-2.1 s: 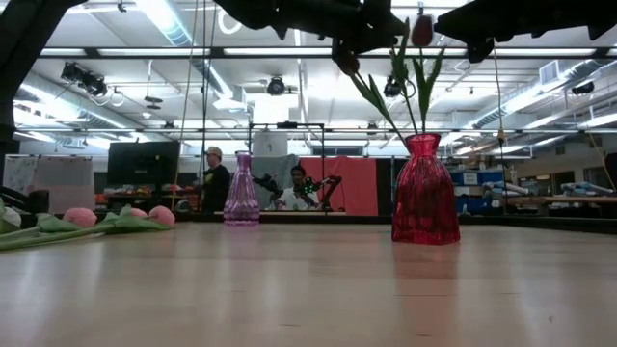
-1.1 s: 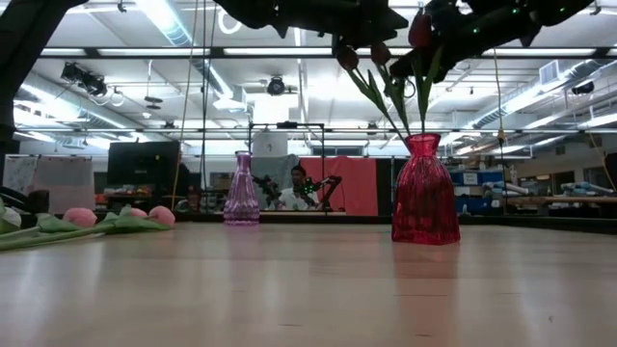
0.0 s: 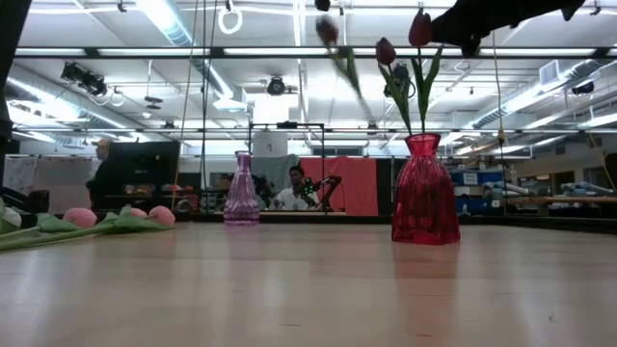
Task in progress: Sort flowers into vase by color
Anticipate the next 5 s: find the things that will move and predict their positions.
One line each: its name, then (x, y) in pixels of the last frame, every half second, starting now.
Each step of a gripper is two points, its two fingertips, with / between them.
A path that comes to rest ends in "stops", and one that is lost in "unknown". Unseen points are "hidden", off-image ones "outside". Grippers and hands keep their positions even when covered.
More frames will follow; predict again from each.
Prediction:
red tulip: (347, 67) (309, 203) (304, 222) (301, 218) (289, 200) (277, 181) (282, 94) (307, 47) (331, 8) (337, 2) (352, 1)
robot's left gripper: outside (363, 11)/outside (322, 141)/(330, 138) (322, 202)/(328, 204) (308, 226)/(310, 229) (290, 197)/(291, 197) (294, 88)/(295, 88) (306, 47)/(307, 46) outside outside outside
robot's right gripper: (421, 32)/(421, 36) (425, 37)/(424, 42) outside/(432, 6) (433, 3)/(428, 9) (430, 7)/(425, 13) (429, 5)/(425, 11) outside/(422, 6) (407, 14)/(404, 10) (375, 3)/outside (359, 7)/outside (360, 5)/(360, 4)

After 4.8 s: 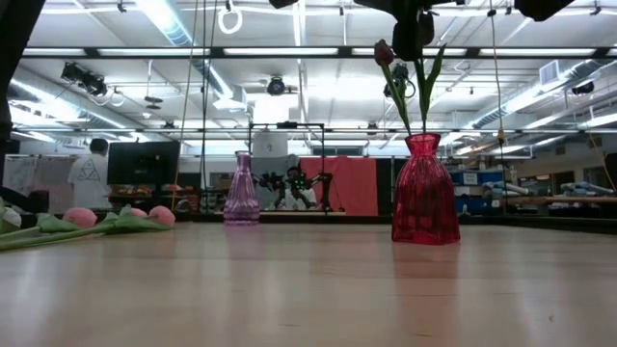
red tulip: (339, 1) (371, 2) (427, 2) (453, 9) (435, 27) (423, 43) (417, 62) (414, 92) (412, 104) stops
robot's left gripper: outside outside (330, 6)/outside (347, 67)/(360, 62) (315, 77)/(325, 68) (297, 89)/(307, 78) (294, 91)/(304, 79) (260, 108)/(269, 96) (240, 104)/(248, 88) (230, 107)/(240, 91) (209, 113)/(221, 102)
robot's right gripper: (357, 1)/outside (364, 15)/(364, 15) outside outside outside (415, 46)/(415, 46) (401, 68)/(401, 68) (403, 84)/(401, 89) (418, 94)/(417, 102) (435, 35)/(435, 44) outside

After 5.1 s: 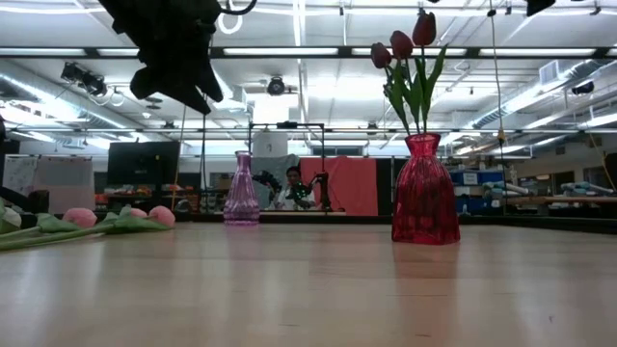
red tulip: (411, 101) (411, 101) (411, 101) (411, 101) (409, 101) (396, 105) (378, 107) (372, 108) stops
red tulip: (400, 109) (400, 109) (400, 109) (400, 109) (398, 109) (383, 111) (366, 113) (361, 113) stops
red tulip: (426, 90) (426, 90) (426, 90) (426, 90) (426, 92) (415, 101) (398, 108) (389, 106) stops
teal glass vase: hidden hidden hidden hidden hidden (394, 202) (381, 202) stops
pink tulip: (108, 227) (108, 227) (108, 227) (108, 227) (108, 227) (108, 227) (108, 227) (108, 227) (108, 227) (122, 221) (139, 215)
robot's left gripper: (209, 113)/(221, 101) (219, 102)/(227, 91) (223, 98)/(232, 86) (225, 96)/(235, 85) (226, 96)/(235, 85) (228, 94)/(237, 83) (227, 95)/(237, 83) (201, 129)/(214, 115) (116, 192)/(135, 195) (153, 194)/(167, 198) (147, 218)/(159, 221)
robot's right gripper: outside (425, 12)/(417, 24) (433, 109)/(429, 116) (441, 177)/(442, 180) (438, 214)/(441, 214) (419, 215)/(425, 215) (389, 214)/(395, 214) (400, 177)/(400, 181) (409, 82)/(403, 88) (402, 78)/(396, 84) (403, 77)/(395, 84)

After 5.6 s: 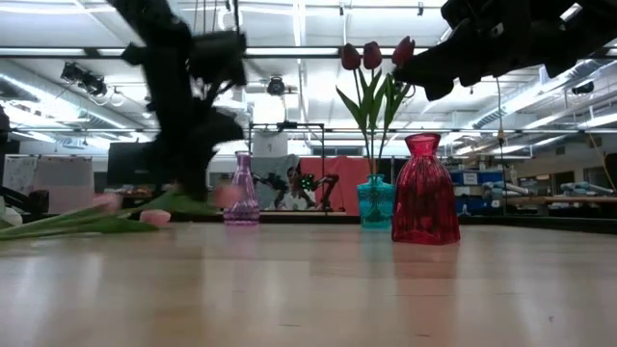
pink tulip: (159, 207) (230, 117) (253, 56) (251, 59) (245, 80) (238, 101) (234, 113) stops
pink tulip: (61, 220) (114, 228) stops
white tulip: (6, 222) (14, 237) stops
robot's left gripper: (202, 202)/(203, 202) (265, 77)/(266, 76) (264, 26)/(264, 26) (258, 26)/(258, 25) (260, 55)/(261, 55) (234, 105)/(243, 102) (192, 116)/(204, 107) (140, 195)/(160, 195) (155, 227)/(168, 230) (179, 204)/(186, 205) (148, 224)/(155, 225)

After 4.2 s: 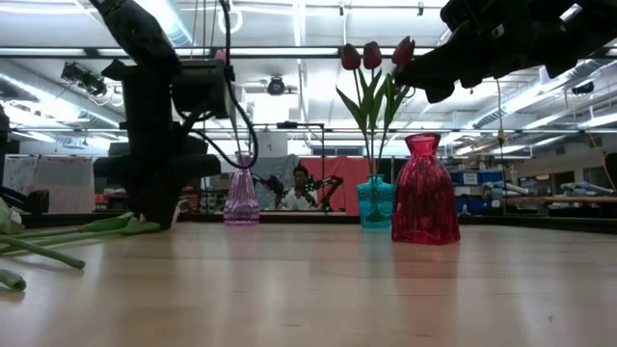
pink tulip: (112, 230) (113, 230) (114, 230) (116, 229) (135, 213) (231, 130) (263, 75) (282, 60) (281, 60) (278, 58) (275, 60)
white tulip: (14, 237) (14, 237) (14, 237) (14, 237) (33, 234) (130, 218) (147, 224) stops
robot's left gripper: (157, 228)/(166, 230) (155, 209)/(161, 210) (148, 225)/(155, 226) (150, 218)/(164, 219) (153, 233)/(163, 233) (273, 114)/(275, 113) (300, 34)/(301, 34) (303, 28)/(304, 28) (299, 28)/(300, 28) (296, 21)/(297, 21) (297, 35)/(297, 35)

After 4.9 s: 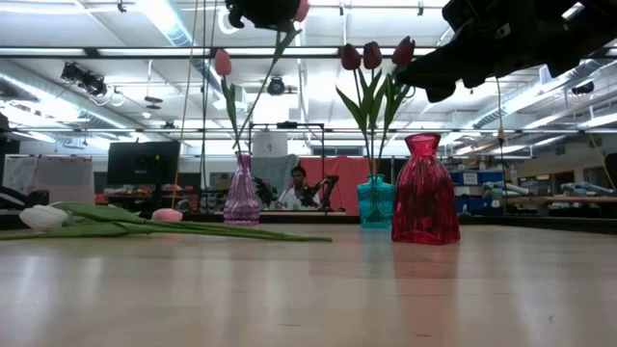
pink tulip: (232, 112) (232, 112) (232, 112) (232, 112) (233, 113) (232, 112) (228, 111) (226, 110) (221, 103) (216, 93) (210, 83)
pink tulip: (275, 60) (278, 61) (280, 64) (274, 95) (269, 119) (265, 122) (261, 119) (261, 117) (258, 115) (255, 113) (252, 111)
robot's left gripper: (294, 32)/(295, 32) (300, 24)/(301, 24) (298, 35)/(298, 34) (297, 66)/(298, 66) (289, 95)/(290, 95) (286, 102)/(289, 101) (270, 97)/(279, 96) (270, 98)/(279, 97) (265, 91)/(278, 90) (263, 81)/(275, 81) (259, 64)/(271, 60)
robot's right gripper: (407, 69)/(398, 77) (407, 70)/(398, 78) (407, 70)/(398, 78) (407, 70)/(398, 78) (407, 70)/(398, 78) (408, 69)/(399, 78) (407, 68)/(398, 76) (406, 68)/(397, 76) (405, 62)/(396, 70) (407, 62)/(398, 70) (414, 53)/(402, 63)

